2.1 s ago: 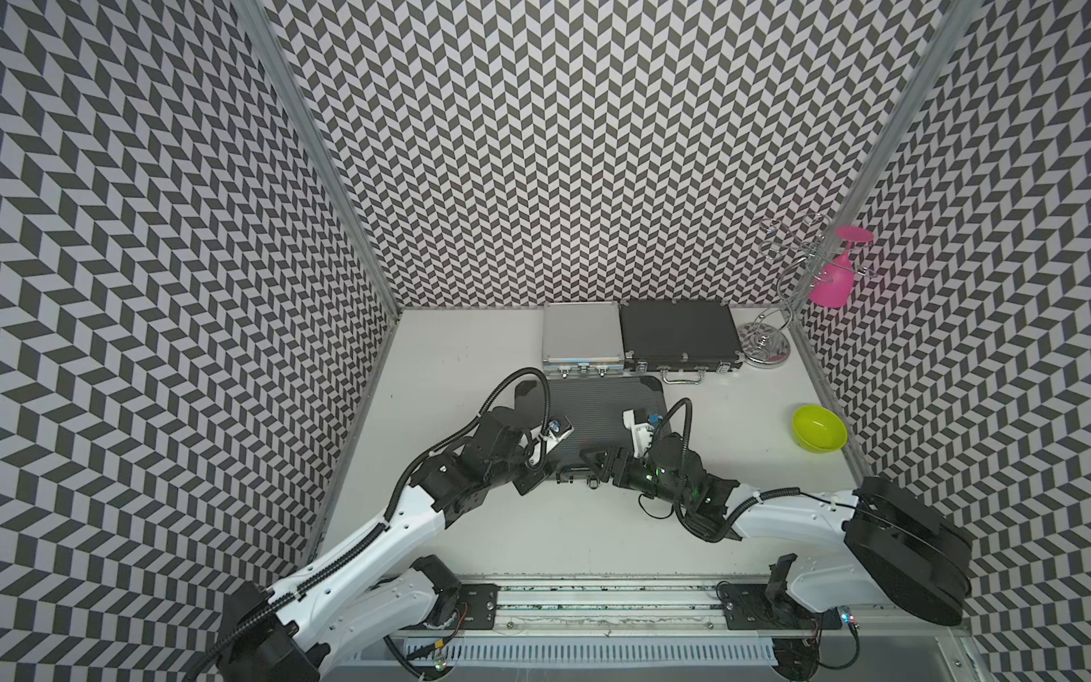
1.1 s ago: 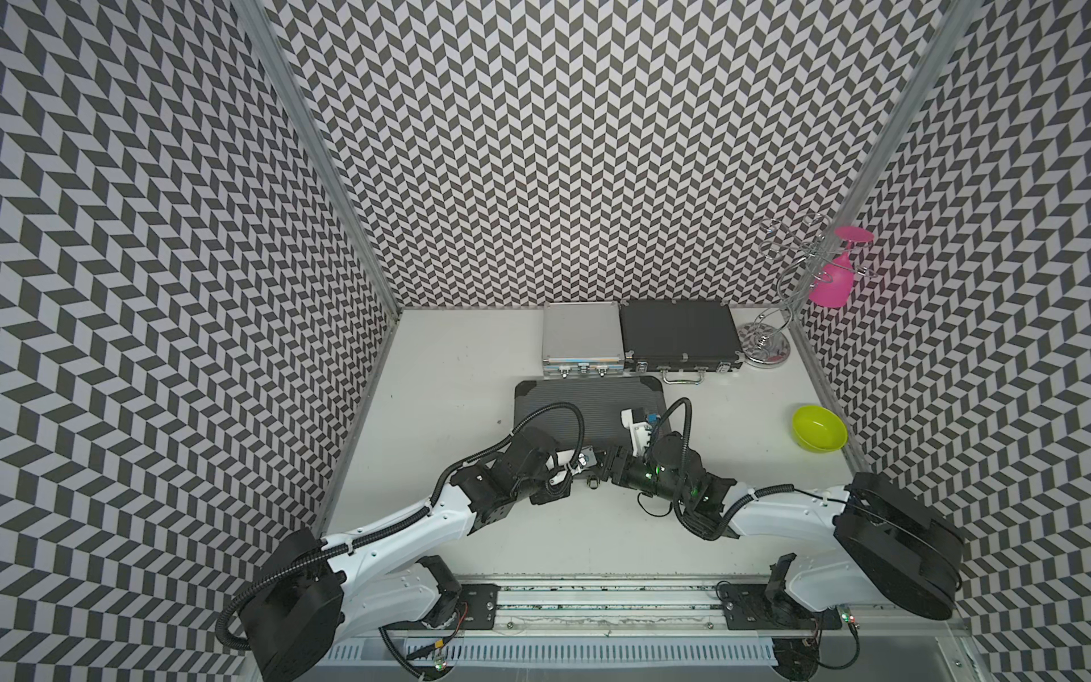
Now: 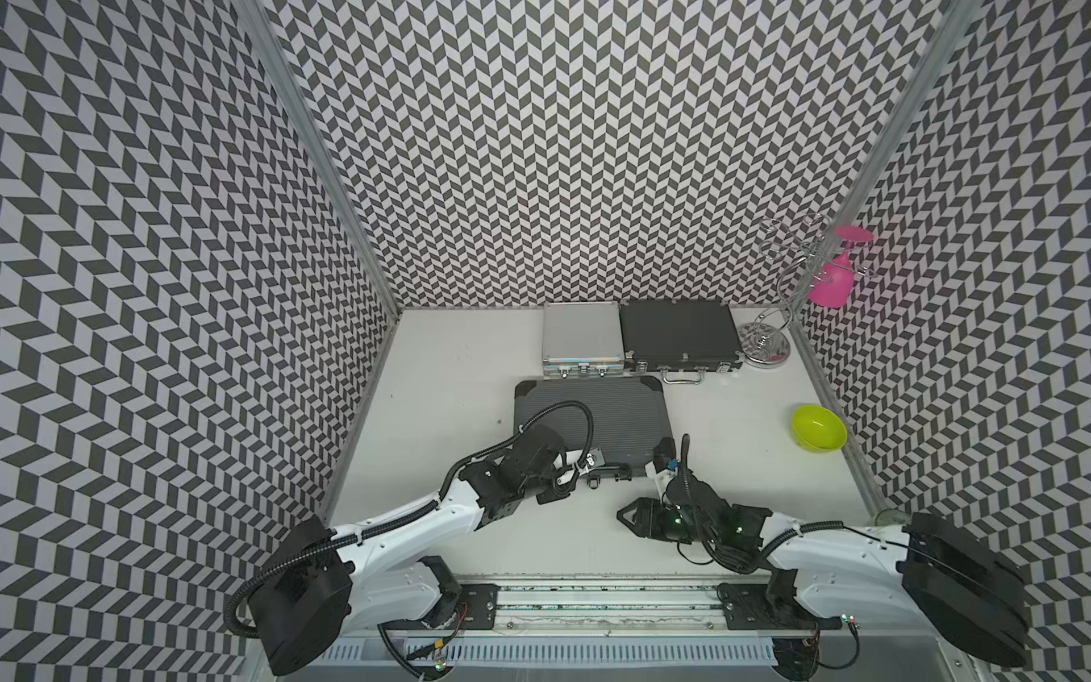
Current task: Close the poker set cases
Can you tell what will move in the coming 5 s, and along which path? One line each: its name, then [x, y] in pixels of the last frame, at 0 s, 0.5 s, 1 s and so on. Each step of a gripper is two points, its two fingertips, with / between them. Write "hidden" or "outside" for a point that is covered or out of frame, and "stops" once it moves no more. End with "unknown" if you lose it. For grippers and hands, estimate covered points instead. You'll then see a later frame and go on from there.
robot's right gripper: [617, 515]/[632, 518] [596, 500]/[611, 507] [604, 489]/[615, 501] [597, 488]/[608, 503] [599, 466]/[612, 486] [593, 456]/[604, 481] [587, 453]/[599, 481] stops

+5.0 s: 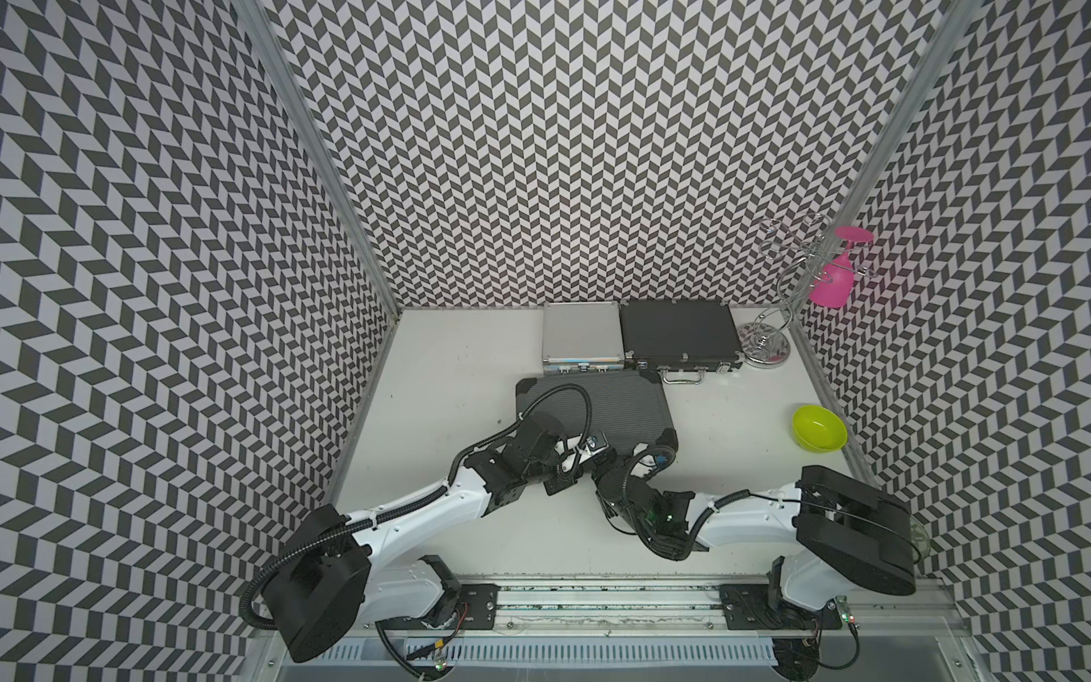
robot's left gripper: [576, 447]/[583, 464] [570, 444]/[579, 463] [546, 375]/[566, 390] [537, 342]/[556, 349] [547, 363]/[563, 370] [559, 365]/[572, 372] stops
robot's right gripper: [583, 446]/[598, 479] [586, 443]/[599, 476] [587, 443]/[599, 476] [581, 444]/[594, 477] [581, 444]/[594, 477] [581, 443]/[595, 476] [581, 441]/[596, 476] [586, 444]/[601, 479] [587, 438]/[601, 474] [588, 437]/[600, 472] [610, 440]/[623, 475]

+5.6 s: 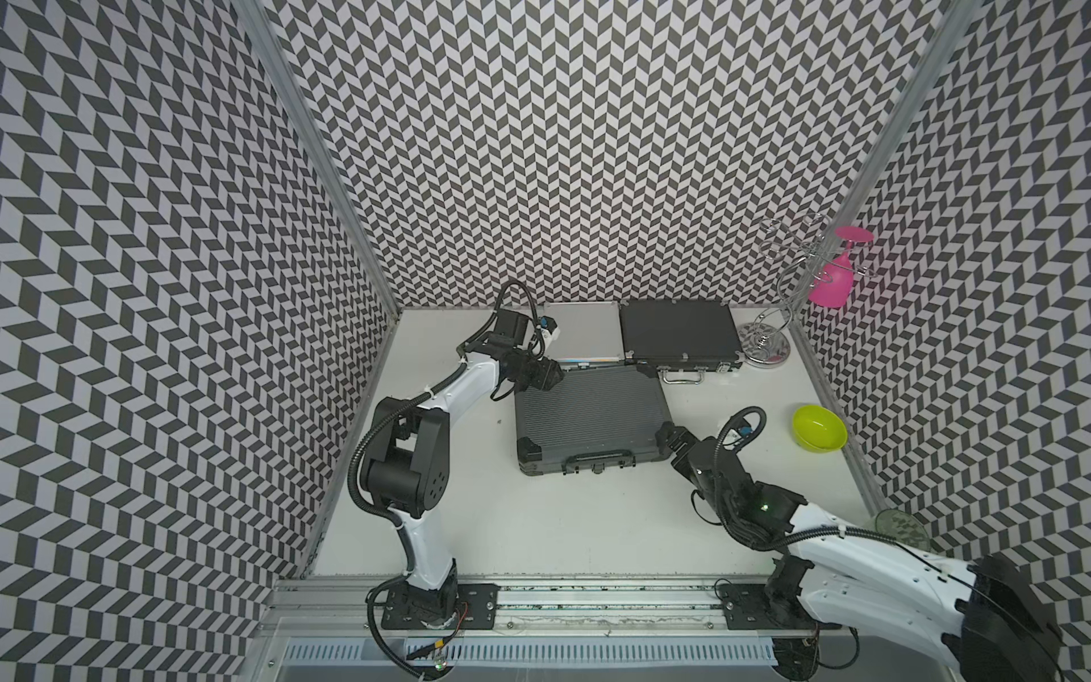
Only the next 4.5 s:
robot's left gripper: [548, 369]/[564, 376] [484, 362]/[525, 368] [432, 409]/[475, 402] [432, 401]/[474, 396] stops
robot's right gripper: [664, 428]/[695, 453] [697, 392]/[738, 407] [741, 381]/[785, 400] [743, 388]/[788, 404] [732, 378]/[776, 389] [731, 379]/[775, 390] [730, 379]/[774, 389] [721, 375]/[765, 380] [726, 383]/[770, 390] [727, 383]/[771, 390]

